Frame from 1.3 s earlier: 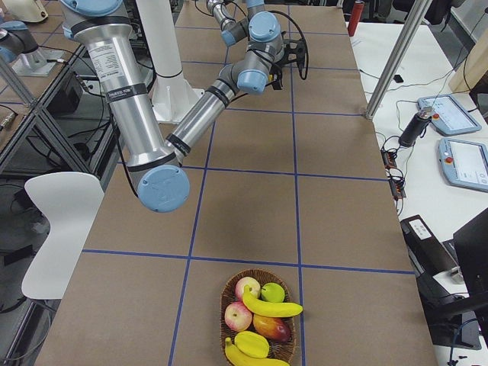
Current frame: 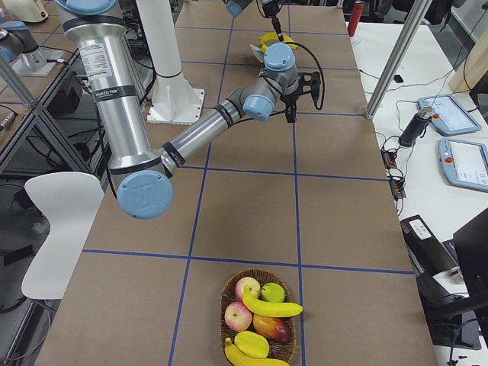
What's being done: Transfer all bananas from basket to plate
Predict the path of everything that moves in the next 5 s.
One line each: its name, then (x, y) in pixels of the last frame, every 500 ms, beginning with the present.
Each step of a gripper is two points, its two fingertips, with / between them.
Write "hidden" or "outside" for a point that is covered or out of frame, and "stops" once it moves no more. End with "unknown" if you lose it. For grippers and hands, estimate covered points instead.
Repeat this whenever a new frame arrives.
yellow banana: (275, 38) (276, 38) (276, 38) (277, 38) (274, 42) (273, 45) (273, 47) stops
robot's left gripper: (281, 41)/(281, 42) (278, 40)/(278, 45) (277, 36)/(275, 43) (274, 35)/(273, 42) (271, 39)/(270, 46) (271, 42)/(269, 48) (270, 41)/(267, 54) (269, 41)/(265, 56) (267, 39)/(262, 54) (273, 28)/(266, 44) (274, 31)/(267, 44)
robot's right gripper: (295, 99)/(294, 120) (298, 104)/(297, 126) (300, 110)/(298, 131) (301, 112)/(299, 133) (300, 113)/(299, 134) (300, 115)/(299, 136) (300, 116)/(299, 137) (300, 116)/(300, 137) (301, 117)/(301, 138) (298, 140)/(300, 161) (288, 197)/(294, 220)

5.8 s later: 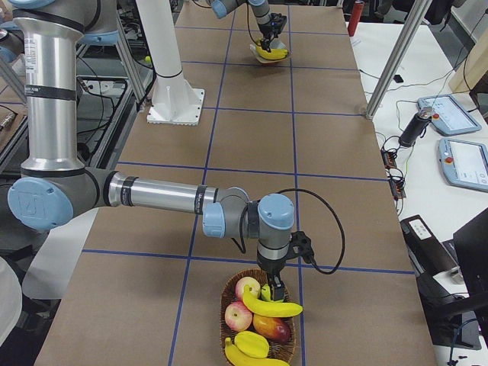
bright yellow banana: (269, 307) (269, 307) (270, 307) (271, 307) (272, 307) (273, 307) (275, 310) (287, 304) (309, 283) (331, 262) (339, 225)
robot's left gripper: (276, 40)/(269, 53) (277, 44)/(270, 57) (277, 44)/(270, 57) (277, 44)/(271, 57) (277, 45)/(271, 57) (277, 44)/(271, 57) (277, 45)/(271, 58) (278, 45)/(271, 58) (278, 46)/(271, 59) (279, 48)/(273, 61) (280, 50)/(275, 62)
robot's right gripper: (265, 270)/(274, 297) (256, 278)/(266, 304) (249, 282)/(260, 306) (245, 289)/(255, 310) (244, 295)/(251, 309) (244, 298)/(250, 309) (245, 301)/(250, 311) (247, 307)/(252, 318) (257, 303)/(262, 314) (289, 264)/(293, 276) (310, 210)/(313, 220)

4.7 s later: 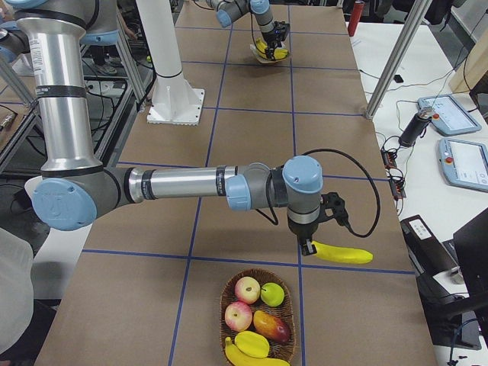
bright yellow banana: (340, 254) (339, 205) (338, 157) (323, 128) (308, 106) (294, 88) (290, 82) (286, 75) stops
robot's left gripper: (279, 49)/(273, 61) (280, 51)/(276, 63) (280, 58)/(279, 66) (277, 63)/(275, 66) (275, 63)/(273, 64) (274, 62)/(271, 62) (274, 63)/(271, 61) (277, 67)/(275, 66) (280, 73)/(279, 71) (281, 74)/(280, 72) (281, 77)/(281, 75)
robot's right gripper: (301, 243)/(305, 254) (312, 190)/(315, 200) (307, 150)/(310, 159) (293, 119)/(296, 126) (277, 97)/(281, 104) (266, 87)/(271, 94) (260, 83)/(265, 89) (258, 75)/(262, 82) stops

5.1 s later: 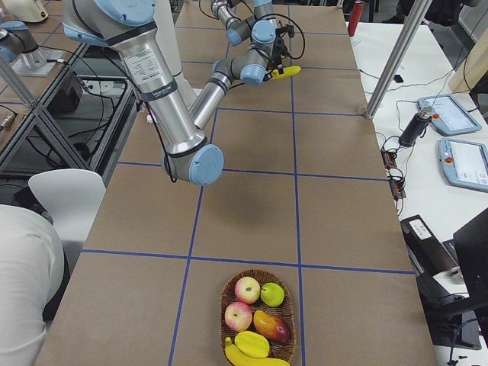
bright yellow banana: (284, 72) (284, 72) (285, 72) (286, 73) (286, 72) (282, 63) (278, 55) (277, 48) (278, 43) (280, 37) (280, 34)
robot's left gripper: (282, 77)/(281, 75) (282, 79)/(282, 78) (282, 79)/(282, 79) (282, 80)/(282, 79) (285, 81)/(285, 80) (290, 72)/(290, 72) (285, 62)/(284, 62) (280, 49)/(279, 50) (284, 40)/(282, 40) stops
robot's right gripper: (257, 73)/(261, 80) (257, 73)/(261, 79) (256, 70)/(262, 79) (257, 66)/(267, 83) (270, 75)/(279, 93) (291, 90)/(296, 109) (301, 112)/(303, 129) (300, 119)/(301, 136) (299, 121)/(300, 138) stops

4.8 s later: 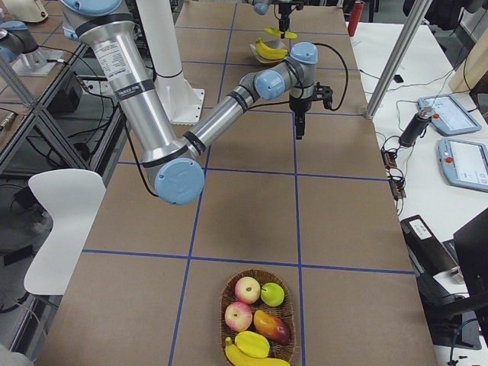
bright yellow banana: (281, 34) (278, 36) (276, 39) (274, 43) stops
robot's left gripper: (283, 39)/(281, 40) (280, 40)/(278, 41) (277, 44)/(276, 45) (276, 45)/(275, 47) (277, 44)/(275, 46) (284, 39)/(280, 42) (296, 35)/(293, 38) (298, 35)/(296, 38) (300, 35)/(298, 38) stops
robot's right gripper: (297, 123)/(298, 139) (296, 123)/(297, 140) (295, 124)/(297, 140) (295, 124)/(297, 141) (295, 124)/(297, 141) (295, 130)/(297, 147) (297, 168)/(304, 187) (288, 232)/(298, 258) (272, 296)/(281, 329) (267, 330)/(269, 364) (274, 352)/outside

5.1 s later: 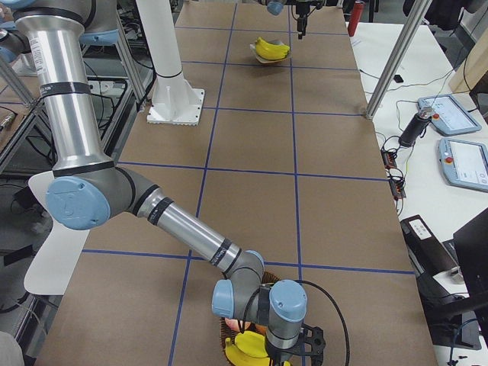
curved dark-tipped banana: (252, 358) (252, 358) (252, 358) (252, 358) (252, 359) (258, 359) (265, 358) (278, 350) (308, 292) (338, 206) (321, 151)
robot's right gripper: (277, 351)/outside (280, 350)/outside (278, 352)/outside (277, 352)/outside (275, 359)/outside (278, 364)/outside (290, 359)/outside (296, 352)/outside (344, 290)/(345, 301) (360, 210)/(358, 218) (345, 149)/(342, 156)

